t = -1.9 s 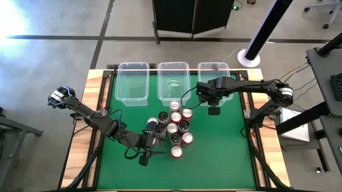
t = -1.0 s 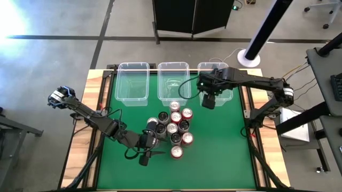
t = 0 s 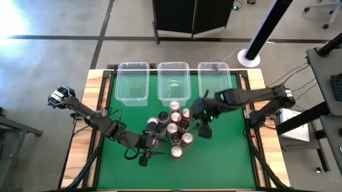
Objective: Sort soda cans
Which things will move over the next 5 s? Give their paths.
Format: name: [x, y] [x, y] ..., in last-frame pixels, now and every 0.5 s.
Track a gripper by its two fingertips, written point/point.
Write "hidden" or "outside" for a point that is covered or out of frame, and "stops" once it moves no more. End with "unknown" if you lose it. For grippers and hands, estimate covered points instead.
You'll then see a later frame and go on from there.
silver can with black top: [183, 127] [183, 127] [183, 127] hidden hidden hidden hidden hidden [186, 121] [197, 104] [215, 78]
right gripper: [191, 109]/[192, 124] [185, 116]/[187, 130] [180, 121]/[183, 134] [181, 121]/[183, 133] [181, 121]/[183, 133] [181, 122]/[183, 133] [182, 121]/[184, 132] [183, 119]/[185, 130] [186, 114]/[188, 125] [199, 96]/[199, 107] [219, 70]/[214, 81]

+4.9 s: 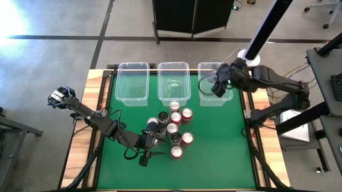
silver can with black top: [215, 78] [214, 75] [208, 78] stops
left gripper: [167, 141]/[166, 153] [167, 141]/[166, 153] [167, 141]/[166, 153] [167, 141]/[166, 153] [167, 141]/[166, 153] [167, 141]/[166, 153] [167, 141]/[165, 153] [165, 140]/[163, 152] [161, 137]/[160, 149] stops
right gripper: [219, 71]/[215, 82] [217, 69]/[211, 78] [212, 71]/[206, 81] [213, 70]/[205, 81] [214, 69]/[205, 80] [218, 64]/[209, 76] [214, 67]/[207, 79] [193, 92]/[190, 107] [175, 108]/[175, 123] [171, 122]/[172, 138] [174, 131]/[173, 146]

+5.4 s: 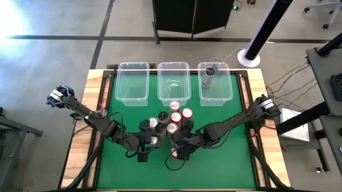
silver can with black top: [176, 140] hidden [183, 128] [195, 102] [210, 88] stops
left gripper: [160, 135]/[159, 147] [161, 135]/[160, 147] [164, 136]/[163, 148] [168, 138]/[167, 149] [169, 139]/[168, 150] [169, 139]/[168, 150] [169, 139]/[168, 150] [169, 139]/[168, 150] [169, 138]/[168, 149] [166, 133]/[167, 144] [163, 128]/[167, 139]
right gripper: [175, 134]/[173, 148] [175, 134]/[174, 145] [182, 125]/[180, 136] [199, 93]/[197, 105] [213, 80]/[209, 91] [213, 80]/[209, 91] [213, 80]/[208, 91] [213, 80]/[207, 92] [212, 78]/[206, 91] [208, 81]/[203, 94] [204, 85]/[199, 98]

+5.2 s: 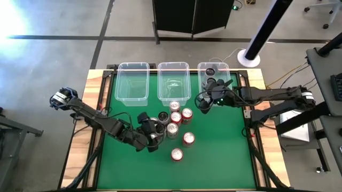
silver can with black top: [161, 131] [161, 131] [162, 132] [163, 132] [163, 132] [162, 133] [169, 133] [183, 130] [206, 129] [210, 134] [204, 132]
left gripper: [162, 126]/[167, 137] [162, 126]/[166, 137] [162, 127]/[165, 138] [162, 127]/[165, 138] [162, 127]/[165, 138] [162, 128]/[164, 139] [170, 126]/[170, 138] [186, 123]/[184, 134] [211, 122]/[206, 133] [214, 128]/[209, 139] [207, 127]/[203, 138]
right gripper: [203, 86]/[198, 99] [203, 86]/[198, 99] [203, 86]/[198, 99] [203, 86]/[198, 99] [203, 86]/[198, 100] [202, 87]/[197, 100] [202, 114]/[199, 125] [208, 130]/[206, 140] [212, 137]/[211, 148] [222, 137]/[220, 148] [219, 130]/[216, 144]

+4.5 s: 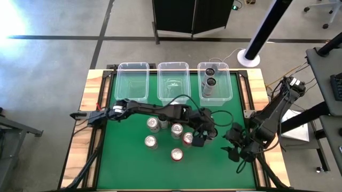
silver can with black top: [210, 134] [204, 132] [202, 133] [201, 133] [201, 133] [201, 132] [210, 107] [219, 82] [218, 81] stops
left gripper: [214, 128]/[209, 139] [207, 127]/[203, 138] [208, 126]/[201, 139] [207, 124]/[200, 137] [191, 115]/[186, 132] [177, 115]/[173, 132] [176, 118]/[172, 134] [174, 121]/[172, 137] stops
right gripper: [222, 137]/[220, 148] [219, 130]/[216, 144] [213, 124]/[209, 138] [208, 124]/[205, 137] [200, 123]/[197, 137] [200, 125]/[198, 136] [211, 99]/[207, 110] [221, 74]/[216, 85] [221, 73]/[216, 84] stops

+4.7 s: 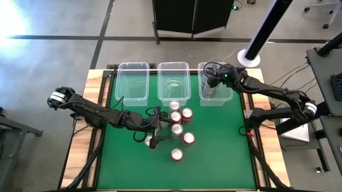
silver can with black top: [164, 119] [164, 119] [164, 119] [164, 119] [164, 119] [164, 119] [164, 119] [164, 119] [164, 117] [173, 112] [189, 116]
left gripper: [175, 122]/[172, 137] [175, 122]/[172, 137] [175, 122]/[172, 137] [175, 122]/[172, 137] [172, 119]/[170, 134] [167, 113]/[166, 128] [166, 111]/[162, 124] [166, 112]/[162, 124] [167, 110]/[163, 121] [173, 103]/[170, 115] [189, 108]/[185, 119]
right gripper: [220, 73]/[215, 83] [219, 73]/[215, 83] [219, 72]/[214, 83] [220, 71]/[214, 83] [216, 77]/[211, 89] [206, 93]/[202, 103] [202, 107]/[199, 116] [201, 110]/[198, 119] [201, 110]/[198, 119] [206, 116]/[203, 126] [213, 121]/[210, 132]

